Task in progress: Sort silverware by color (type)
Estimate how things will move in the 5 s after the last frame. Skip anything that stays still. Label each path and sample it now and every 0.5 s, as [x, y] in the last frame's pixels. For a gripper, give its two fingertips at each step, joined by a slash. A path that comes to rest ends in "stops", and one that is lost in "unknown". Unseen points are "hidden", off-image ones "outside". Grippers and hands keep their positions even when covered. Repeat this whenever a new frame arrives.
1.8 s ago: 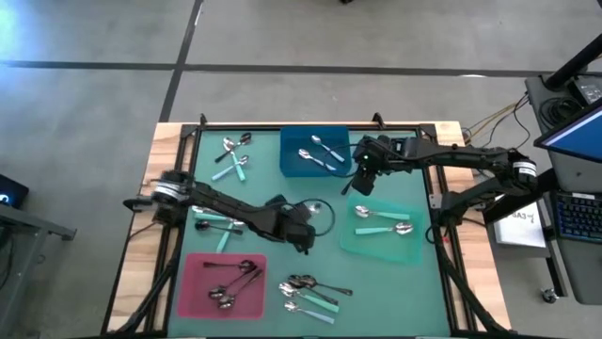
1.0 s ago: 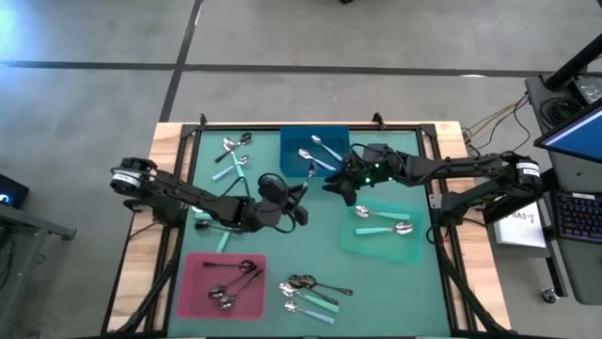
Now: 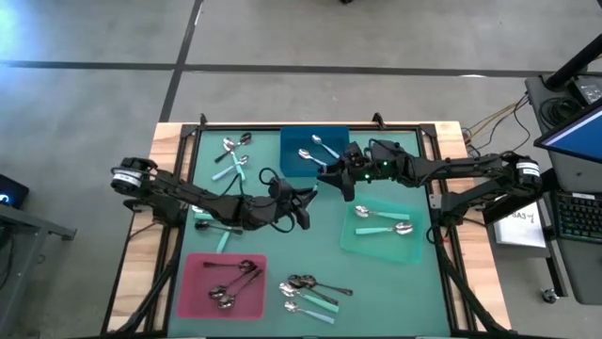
light blue handled spoon: [317, 181] [322, 171] [328, 161] [333, 152] [330, 153] stops
robot's left gripper: [315, 189]/[315, 190] [316, 188]/[317, 189] [313, 188]/[314, 189] [311, 190]/[312, 192] [311, 191]/[312, 192] [308, 205]/[309, 207] [303, 239]/[303, 241] [312, 269]/[311, 271] [319, 282]/[318, 284] [318, 283]/[318, 285] [322, 279]/[319, 289]
robot's right gripper: [317, 177]/[317, 171] [317, 171]/[317, 171] [320, 168]/[320, 167] [335, 137]/[335, 137] [330, 134]/[330, 133] [331, 138]/[335, 132] [335, 158]/[340, 150] [345, 203]/[348, 194] [364, 215]/[367, 206] stops

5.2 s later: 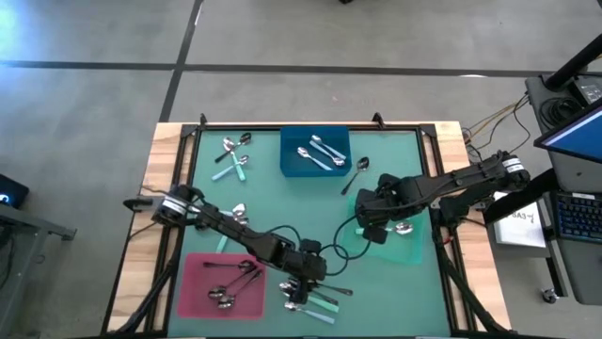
black spoon: [325, 286] [325, 286] [325, 283] [323, 277] [313, 267] [287, 271] [260, 275] [238, 279] stops
robot's left gripper: [321, 275]/[319, 286] [326, 279]/[325, 288] [316, 283]/[315, 287] [316, 282]/[316, 282] [318, 266]/[318, 266] [278, 262]/[278, 262] [224, 284]/[224, 286] [234, 277]/[235, 287] [242, 278]/[244, 288] stops
robot's right gripper: [371, 215]/[374, 206] [372, 215]/[375, 206] [374, 215]/[377, 206] [374, 215]/[377, 205] [375, 215]/[379, 205] [375, 215]/[378, 205] [355, 233]/[358, 224] [338, 261]/[340, 251] [319, 283]/[321, 273] [310, 299]/[311, 289] [308, 296]/[309, 286]

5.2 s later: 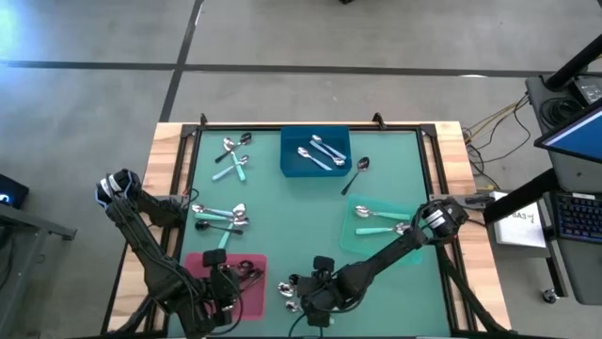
mint green handled spoon: [309, 298] [309, 298] [307, 300] [314, 284] [343, 253] [376, 229] [380, 238] stops
black spoon: [312, 289] [312, 289] [312, 288] [312, 287] [312, 287] [312, 287] [312, 287] [312, 287] [312, 287] [312, 286] [309, 272]
robot's right gripper: [309, 297]/[311, 287] [313, 304]/[314, 294] [314, 300]/[315, 298] [317, 293]/[317, 291] [356, 238]/[357, 236] [382, 230]/[385, 226] [339, 267]/[342, 256] [317, 295]/[319, 284] [313, 291]/[315, 280] [315, 287]/[316, 284] [313, 277]/[313, 277]

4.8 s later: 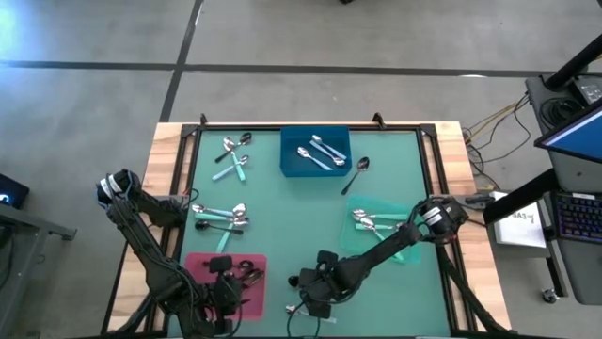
black spoon: [312, 286] [304, 251] [275, 251] [271, 251] hidden hidden hidden hidden [222, 292] stops
robot's left gripper: [249, 288]/[250, 299] [258, 267]/[261, 277] [256, 248]/[261, 257] [257, 248]/[262, 257] [261, 249]/[261, 250] [261, 253]/[261, 253] [226, 292]/[226, 292] [220, 288]/[221, 295] [225, 293]/[225, 303] [226, 292]/[226, 302] [228, 289]/[228, 300]
robot's right gripper: [315, 286]/[316, 285] [302, 250]/[303, 250] [273, 247]/[273, 247] [268, 248]/[268, 247] [267, 249]/[267, 249] [275, 253]/[276, 244] [305, 291]/[307, 282] [315, 311]/[317, 301] [321, 320]/[322, 311] [318, 314]/[318, 305] [320, 305]/[320, 304]

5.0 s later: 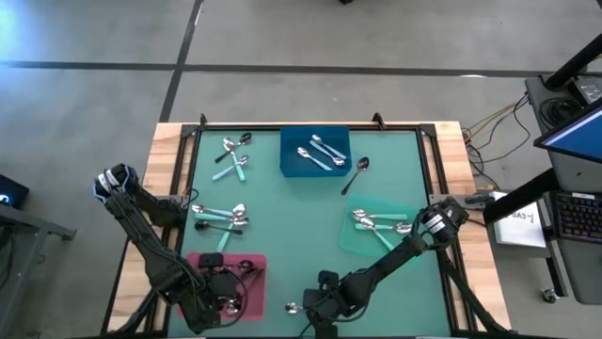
light blue handled spoon: [310, 312] [305, 267] [299, 222] [292, 215] [282, 219] [280, 218] [272, 210] [283, 172] [303, 150] [315, 154] [319, 156]
robot's left gripper: [228, 289]/[228, 300] [245, 281]/[246, 291] [264, 232]/[269, 241] [266, 215]/[273, 222] [266, 214]/[270, 217] [268, 216]/[268, 216] [266, 209]/[266, 209] [278, 168]/[278, 168] [292, 134]/[292, 134] [307, 139]/[309, 143] [312, 149]/[313, 155]
robot's right gripper: [320, 305]/[320, 304] [308, 279]/[308, 277] [305, 219]/[306, 217] [299, 219]/[299, 218] [290, 220]/[290, 219] [290, 220]/[290, 219] [296, 219]/[296, 218] [328, 186]/[328, 185] [346, 159]/[346, 159] [345, 157]/[346, 157] [354, 162]/[354, 162]

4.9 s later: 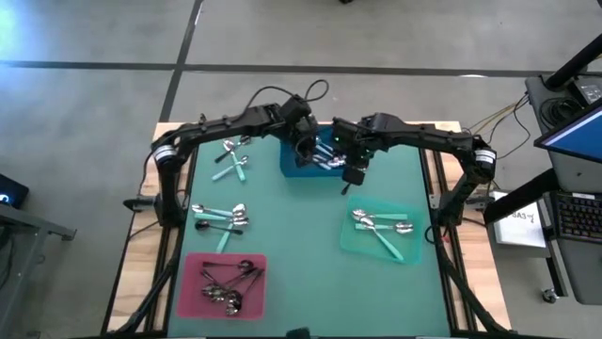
black spoon: [356, 175] [356, 175] [356, 175] [356, 175] [356, 175] [356, 175] [356, 175] [357, 174] [361, 169] [366, 163] [368, 161]
robot's left gripper: [315, 147]/[316, 153] [288, 183]/[289, 189] [257, 191]/[260, 198] [245, 178]/[248, 185] [243, 175]/[247, 182] stops
robot's right gripper: [353, 161]/[353, 160] [361, 176]/[362, 172] [357, 180]/[356, 176] [355, 182]/[353, 178] [351, 183]/[349, 180] [351, 185]/[348, 182] [349, 175]/[348, 172] [361, 168]/[359, 164] [365, 164]/[365, 161] [373, 161]/[372, 159] [374, 161]/[376, 159]

